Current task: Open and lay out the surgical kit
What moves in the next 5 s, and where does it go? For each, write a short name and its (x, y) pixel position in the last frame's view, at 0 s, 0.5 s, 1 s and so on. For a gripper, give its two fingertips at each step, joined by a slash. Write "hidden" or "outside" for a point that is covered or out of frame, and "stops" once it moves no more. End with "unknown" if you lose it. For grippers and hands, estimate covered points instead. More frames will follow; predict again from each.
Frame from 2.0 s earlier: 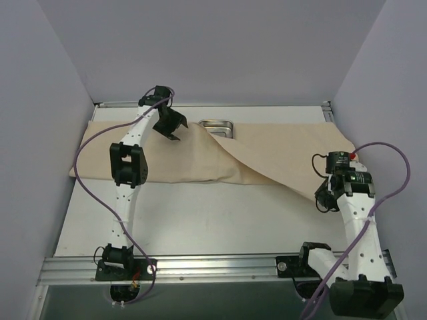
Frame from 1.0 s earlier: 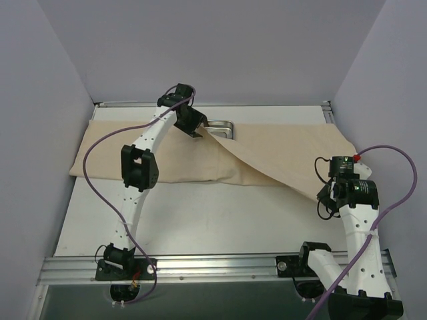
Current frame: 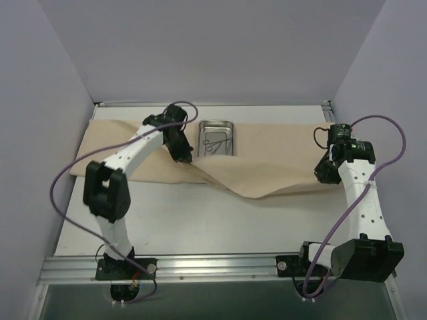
beige cloth wrap: (219, 157) (214, 172) (225, 181) (225, 181) (225, 181) (229, 166) (230, 163) (230, 164) (229, 164) (226, 164) (223, 165)
steel tray: (216, 143) (216, 143) (216, 143) (216, 143) (216, 143) (223, 132) stops
steel forceps: (216, 143) (216, 143) (216, 143) (216, 143) (216, 143) (222, 131) stops
steel scissors: (210, 154) (210, 154) (210, 154) (210, 154) (210, 154) (218, 142) stops
steel forceps: (225, 152) (225, 152) (225, 152) (225, 152) (225, 152) (233, 139) stops
left gripper: (189, 163)/(192, 161) (180, 216)/(184, 213) (185, 163)/(188, 161) (156, 149)/(158, 147) (160, 147)/(163, 146) (167, 137)/(170, 135) (158, 140)/(161, 136) (152, 154)/(156, 151) (148, 171)/(151, 169) (146, 196)/(149, 195) (145, 166)/(148, 164)
right gripper: (318, 181)/(320, 183) (310, 188)/(315, 191) (303, 153)/(315, 159) (288, 141)/(291, 142) (285, 141)/(287, 143) (288, 124)/(290, 126) (288, 122)/(290, 124) (277, 121)/(280, 123) (264, 120)/(267, 122) (268, 131)/(271, 133) (275, 163)/(278, 165)

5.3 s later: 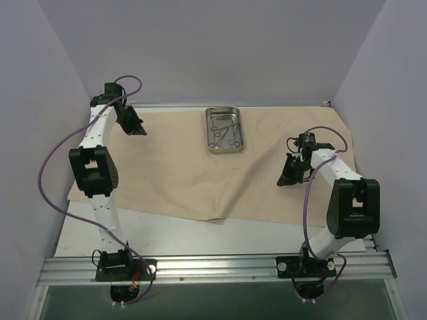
beige cloth wrap: (222, 165) (223, 166) (223, 167) (223, 167) (220, 170) (217, 174) (216, 175) (216, 176) (216, 178) stops
steel tray: (224, 129) (224, 129) (224, 129) (224, 129) (222, 130) (220, 132) (220, 133) (219, 133) (218, 134) stops
steel forceps: (223, 129) hidden hidden (223, 129) (221, 129) hidden hidden (219, 132) (218, 134) stops
steel scissors: (220, 139) hidden hidden (220, 139) (217, 140) hidden hidden (215, 143) (214, 144) stops
steel forceps: (234, 137) hidden hidden (234, 137) (232, 137) hidden hidden (229, 140) (228, 142) stops
left gripper: (144, 135)/(147, 134) (146, 144)/(148, 142) (141, 147)/(144, 145) (142, 149)/(144, 148) (140, 149)/(143, 148) (138, 151)/(140, 149) (139, 151)/(142, 149) (140, 148)/(142, 147) (138, 148)/(140, 147) (137, 151)/(139, 149) (136, 152)/(138, 151)
right gripper: (277, 185)/(280, 186) (251, 177)/(254, 178) (216, 157)/(219, 158) (178, 173)/(181, 174) (165, 198)/(167, 199) (181, 182)/(184, 183) (235, 152)/(238, 154) (280, 156)/(283, 158) (289, 167)/(292, 169) (306, 147)/(309, 149) (307, 136)/(310, 138)

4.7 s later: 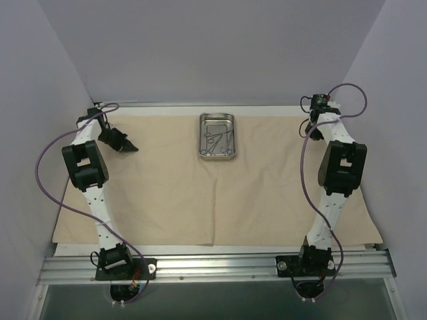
left gripper: (137, 151)/(139, 150) (135, 153)/(138, 151) (135, 153)/(138, 151) (134, 152)/(137, 151) (133, 152)/(136, 151) (133, 151)/(136, 150) (136, 147)/(139, 146) (127, 151)/(129, 149) (117, 154)/(120, 152) (115, 156)/(117, 154) (132, 157)/(135, 155)
right gripper: (310, 139)/(314, 140) (304, 134)/(308, 136) (299, 136)/(302, 138) (304, 141)/(307, 143) (310, 147)/(313, 149) (312, 155)/(315, 156) (314, 147)/(318, 148) (309, 154)/(312, 155) (303, 161)/(306, 163) (304, 169)/(307, 170) (315, 195)/(318, 196)

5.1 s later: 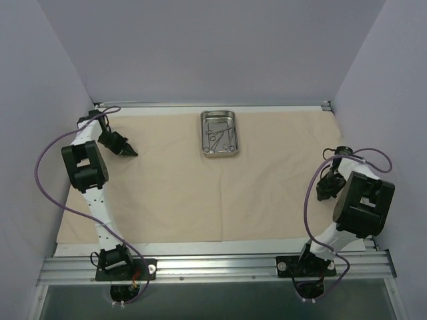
left gripper: (135, 157)/(138, 155) (134, 156)/(137, 154) (134, 156)/(137, 154) (133, 156)/(136, 154) (132, 156)/(134, 154) (131, 156)/(133, 154) (129, 155)/(131, 153) (127, 154)/(130, 152) (127, 155)/(130, 153) (125, 152)/(128, 149) (171, 126)/(179, 122)
right gripper: (318, 199)/(320, 201) (293, 190)/(296, 192) (299, 189)/(302, 190) (297, 182)/(300, 184) (304, 173)/(307, 175) (307, 185)/(309, 187) (306, 190)/(309, 192) (308, 188)/(310, 190) (304, 171)/(307, 173) (292, 172)/(295, 175) (273, 152)/(289, 160)

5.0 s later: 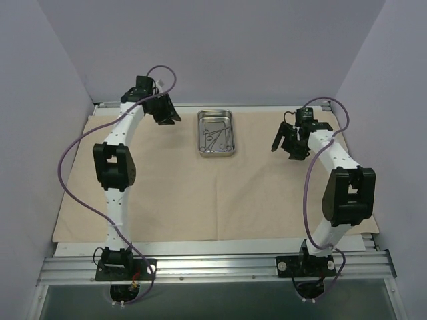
steel tray: (216, 133) (216, 133) (215, 133) (208, 142) (195, 159) (190, 173) (191, 179) stops
steel forceps: (216, 132) (216, 132) (215, 132) (207, 141) (194, 157) (188, 170) (188, 174) stops
steel scissors: (211, 143) (211, 143) (211, 143) (203, 152) (189, 171) (185, 185) (188, 191) stops
steel forceps: (225, 141) (225, 141) (225, 141) (217, 151) (203, 170) (199, 183) (201, 187) stops
left gripper: (174, 124)/(181, 121) (192, 133)/(200, 131) (194, 136)/(199, 135) (189, 147)/(192, 146) (176, 163)/(179, 163) (169, 175)/(174, 174) (169, 177)/(176, 176) (179, 172)/(187, 172) (184, 181)/(193, 180) (185, 183)/(194, 183) (186, 178)/(192, 178)
right gripper: (272, 151)/(289, 159) (269, 153)/(289, 161) (272, 156)/(293, 164) (271, 157)/(291, 164) (269, 157)/(287, 162) (266, 158)/(284, 163) (265, 161)/(283, 166) stops

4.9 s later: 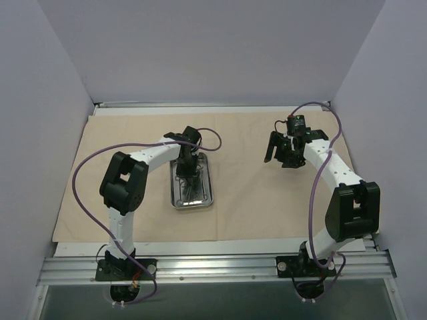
left gripper: (185, 181)/(193, 181) (186, 173)/(191, 173) (183, 172)/(192, 173) (186, 165)/(194, 168) (191, 165)/(196, 167) (193, 165)/(197, 167) (187, 166)/(192, 167) (183, 170)/(193, 171) (180, 177)/(189, 178) (178, 183)/(186, 184) (182, 176)/(188, 176)
right gripper: (265, 162)/(282, 167) (256, 157)/(275, 162) (240, 153)/(258, 156) (241, 157)/(259, 159) (246, 157)/(264, 160) (249, 156)/(266, 160) (244, 154)/(261, 158) (232, 153)/(248, 157) stops

